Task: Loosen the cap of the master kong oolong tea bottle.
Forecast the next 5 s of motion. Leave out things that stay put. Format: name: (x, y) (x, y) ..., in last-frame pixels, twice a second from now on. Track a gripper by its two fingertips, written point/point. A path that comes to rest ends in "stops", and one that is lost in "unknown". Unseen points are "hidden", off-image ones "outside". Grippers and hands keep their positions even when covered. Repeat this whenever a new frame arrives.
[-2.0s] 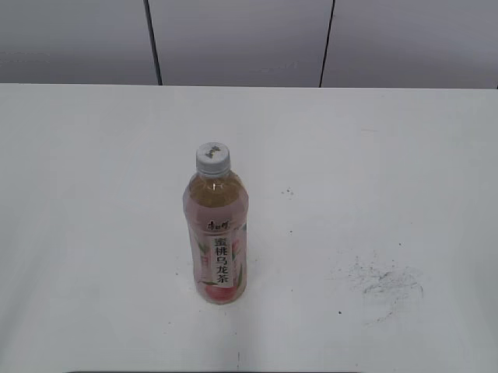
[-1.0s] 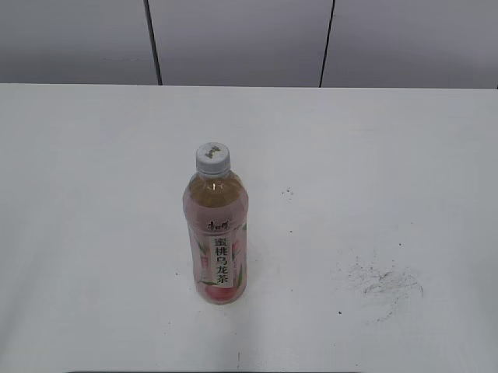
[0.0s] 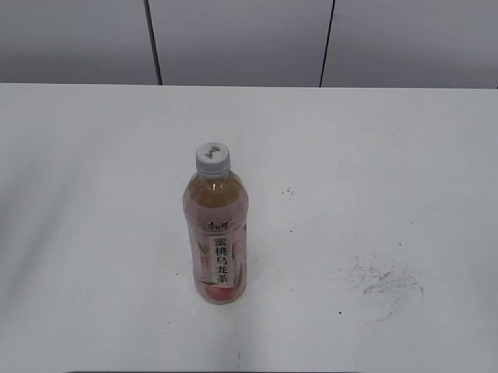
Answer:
robot's left gripper: outside outside/(38, 22) (46, 66)/(82, 68) (68, 148)/(100, 164) (125, 170)/(153, 209) (189, 169)/(209, 207) (230, 184)/(251, 218) (237, 193)/(252, 220) stops
robot's right gripper: outside outside outside outside outside outside outside outside outside outside (359, 9)/outside

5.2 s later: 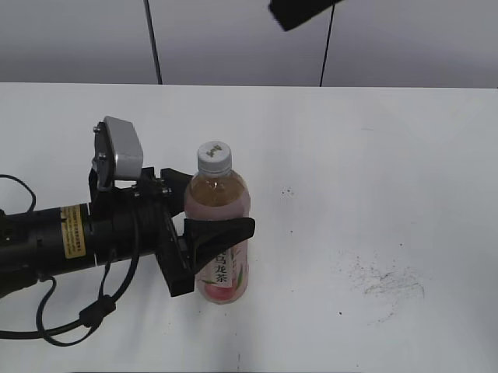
robot's right gripper: (282, 18)/(295, 6) (199, 107)/(224, 91) (184, 138)/(224, 121) (190, 142)/(229, 132) (190, 150)/(228, 140) (200, 165)/(227, 158) (204, 169)/(223, 155) (214, 172)/(214, 150) (221, 171)/(200, 152) (216, 183)/(187, 154) (195, 180)/(229, 142)

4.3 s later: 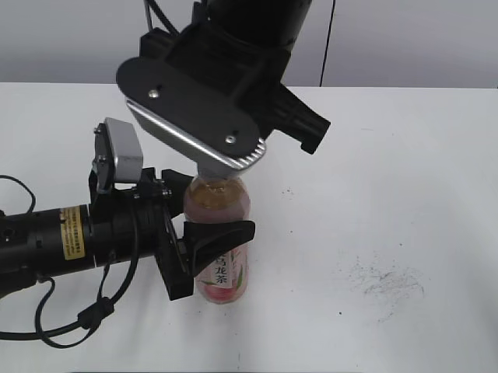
robot's right gripper: (221, 171)/(194, 157) (189, 198)/(195, 148) (201, 168)/(240, 144) (207, 166)/(227, 151) (220, 171)/(211, 147) (223, 165)/(193, 156) (202, 192)/(193, 140) (194, 158)/(239, 136) (198, 171)/(228, 156) (205, 174)/(219, 155) (217, 179)/(197, 159)

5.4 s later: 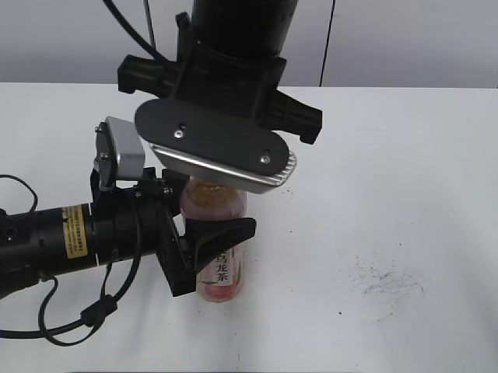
robot's right gripper: (224, 172)/(193, 165) (223, 182)/(196, 150) (187, 181)/(215, 138) (190, 177)/(231, 150) (195, 174)/(229, 152) (197, 169)/(226, 150) (208, 172)/(213, 150) (221, 167)/(192, 157) (228, 171)/(186, 151) (199, 182)/(219, 138) (193, 167)/(226, 151)

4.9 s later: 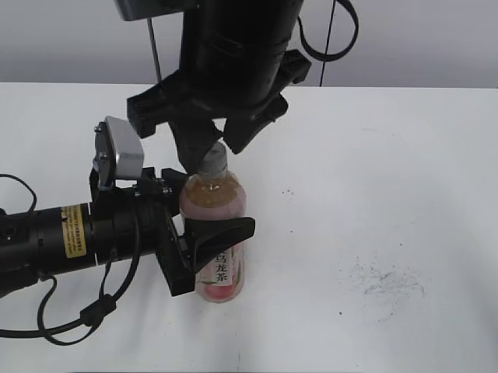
white bottle cap: (210, 155) (210, 155) (210, 155) (210, 148) (211, 138) hidden (373, 218) (362, 236) (355, 247) stops
robot's left gripper: (239, 194)/(254, 221) (239, 194)/(254, 221) (240, 194)/(254, 222) (239, 194)/(254, 222) (241, 196)/(255, 224) (241, 196)/(255, 224) (240, 196)/(255, 223) (240, 196)/(255, 223) (240, 195)/(255, 224) (237, 189)/(257, 225) (233, 148)/(255, 187)
robot's right gripper: (191, 168)/(228, 150) (202, 167)/(219, 150) (221, 166)/(198, 149) (220, 156)/(190, 158) (221, 132)/(190, 135) (316, 110)/(295, 95) (378, 230)/(367, 213) (358, 257)/(353, 234) (341, 226)/(348, 193) (339, 225)/(346, 193) (338, 194)/(350, 162)

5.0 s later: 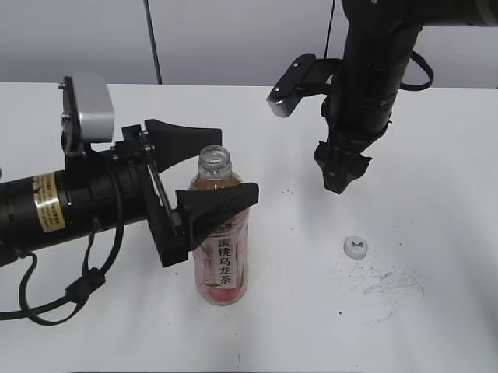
robot's left gripper: (232, 145)/(255, 184) (207, 92)/(235, 132) (69, 29)/(111, 46) outside outside outside stops
robot's right gripper: (337, 192)/(350, 160) (331, 174)/(349, 143) (375, 125)/(407, 93) (434, 32)/(478, 1) outside outside outside stops

